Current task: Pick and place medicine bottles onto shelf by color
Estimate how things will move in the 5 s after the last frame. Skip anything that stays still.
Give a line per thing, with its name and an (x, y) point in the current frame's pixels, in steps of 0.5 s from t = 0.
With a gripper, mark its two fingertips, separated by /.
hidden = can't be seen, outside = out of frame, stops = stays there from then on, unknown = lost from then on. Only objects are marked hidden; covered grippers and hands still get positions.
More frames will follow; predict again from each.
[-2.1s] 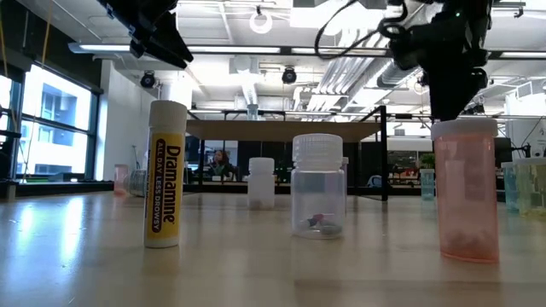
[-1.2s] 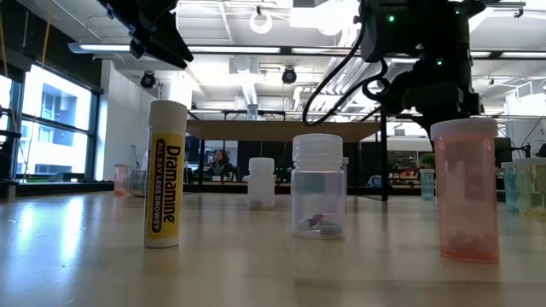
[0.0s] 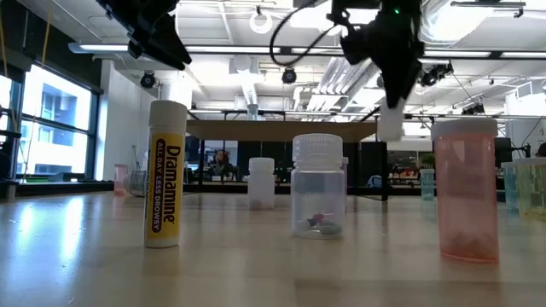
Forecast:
white plastic bottle: (391, 120) (348, 74) (345, 66) (344, 72) (350, 92) (353, 108) (353, 112) stops
robot's left gripper: (184, 69)/(190, 64) (184, 69)/(190, 64) (184, 69)/(190, 64) (184, 69)/(190, 63) (184, 70)/(190, 64) (184, 70)/(190, 64) (183, 70)/(190, 64) (183, 70)/(189, 65) (157, 89)/(166, 85) (120, 100)/(135, 99) (90, 109)/(109, 110)
robot's right gripper: (391, 106)/(394, 110) (350, 66)/(354, 69) (343, 61)/(349, 63) (339, 63)/(345, 65) (352, 88)/(358, 90) (353, 104)/(358, 105) (352, 106)/(356, 108) (350, 106)/(357, 108) (335, 82)/(343, 86) (331, 72)/(340, 77) (331, 72)/(339, 77)

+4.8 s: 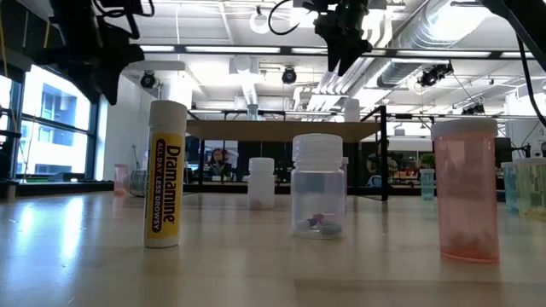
small pink pill bottle: (121, 179) (121, 179) (121, 179) (121, 179) (121, 179) (121, 179) (119, 179) (119, 179) (120, 176) (128, 155) (151, 102)
robot's left gripper: (95, 103)/(112, 105) (83, 133)/(104, 134) (92, 150)/(114, 150) (99, 161)/(120, 163) (104, 169)/(124, 171) (112, 167)/(128, 169) (112, 168)/(124, 169) (112, 168)/(124, 170) (114, 169)/(124, 170) (123, 146)/(133, 146) (143, 95)/(153, 95)

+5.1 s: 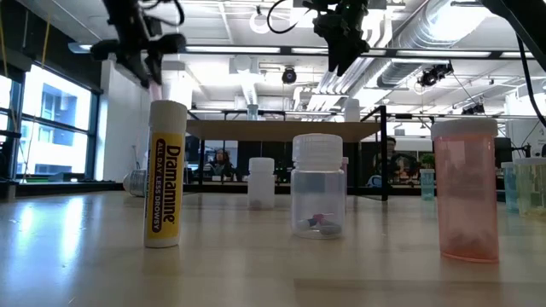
small pink pill bottle: (155, 91) (180, 58) (212, 66) (221, 95) (224, 113) stops
robot's left gripper: (150, 84)/(159, 84) (174, 45)/(182, 44) (208, 58)/(214, 57) (216, 87)/(223, 86) (219, 107)/(226, 106) (217, 108)/(224, 108) (218, 109)/(225, 108) (216, 109)/(223, 108) (215, 109)/(226, 108) (216, 95)/(227, 93) (199, 72)/(208, 67)
robot's right gripper: (331, 72)/(339, 77) (331, 72)/(339, 77) (334, 74)/(342, 77) (335, 74)/(342, 77) (335, 74)/(342, 77) (335, 74)/(342, 77) (335, 74)/(342, 77) (335, 74)/(342, 77) (335, 74)/(342, 77) (337, 67)/(345, 71) (328, 41)/(336, 51)

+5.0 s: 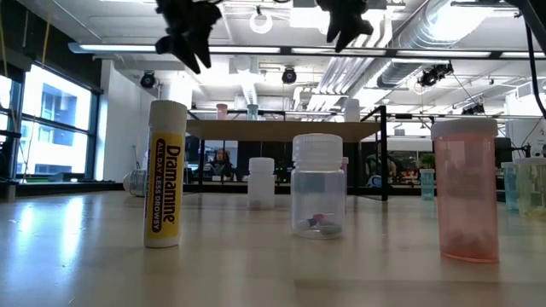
purple pill bottle: (337, 185) (337, 185) (337, 185) (337, 185) (337, 185) (337, 185) (337, 185) (337, 185) (335, 180) (322, 144) (298, 106)
robot's left gripper: (199, 72)/(208, 67) (191, 65)/(198, 54) (202, 60)/(206, 45) (203, 49)/(202, 31) (193, 63)/(194, 48) (194, 65)/(195, 51) (194, 65)/(196, 51) (193, 65)/(196, 51) (193, 66)/(196, 53) (194, 68)/(196, 58) (193, 73)/(197, 64)
robot's right gripper: (328, 41)/(336, 51) (341, 47)/(349, 59) (361, 46)/(371, 64) (364, 82)/(367, 99) (347, 111)/(343, 121) (332, 123)/(329, 133) (332, 160)/(329, 166) (333, 169)/(332, 173) (333, 168)/(334, 172) (315, 125)/(318, 131) (290, 88)/(294, 95)

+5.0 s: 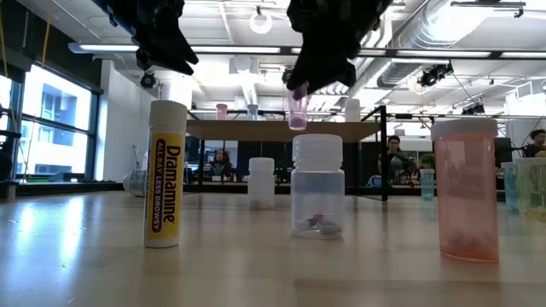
purple pill bottle: (298, 106) (293, 72) (306, 79) (312, 98) (313, 115) (315, 116) stops
robot's left gripper: (193, 73)/(197, 64) (193, 73)/(197, 64) (193, 73)/(197, 64) (192, 75)/(197, 67) (192, 75)/(197, 67) (192, 75)/(197, 67) (192, 75)/(197, 67) (170, 93)/(179, 85) (127, 109)/(142, 106) (114, 140)/(132, 136) (126, 146)/(145, 141)
robot's right gripper: (290, 88)/(294, 95) (289, 62)/(293, 67) (299, 71)/(304, 74) (314, 98)/(319, 101) (307, 111)/(311, 114) (312, 114)/(316, 116) (314, 115)/(320, 119) (309, 99)/(316, 103) stops

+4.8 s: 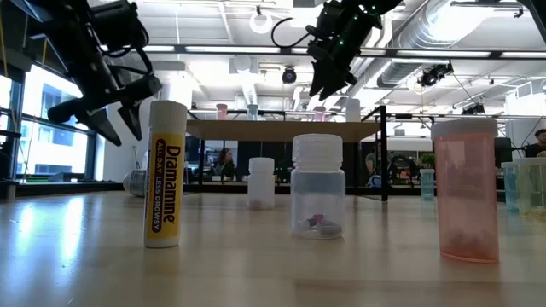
robot's left gripper: (121, 144)/(140, 140) (127, 154)/(146, 149) (130, 166)/(149, 161) (129, 166)/(148, 162) (114, 161)/(134, 159) (116, 160)/(136, 157) (117, 177)/(136, 175) (116, 184)/(135, 183) (106, 190)/(126, 189) (116, 175)/(131, 173) (140, 138)/(146, 134)

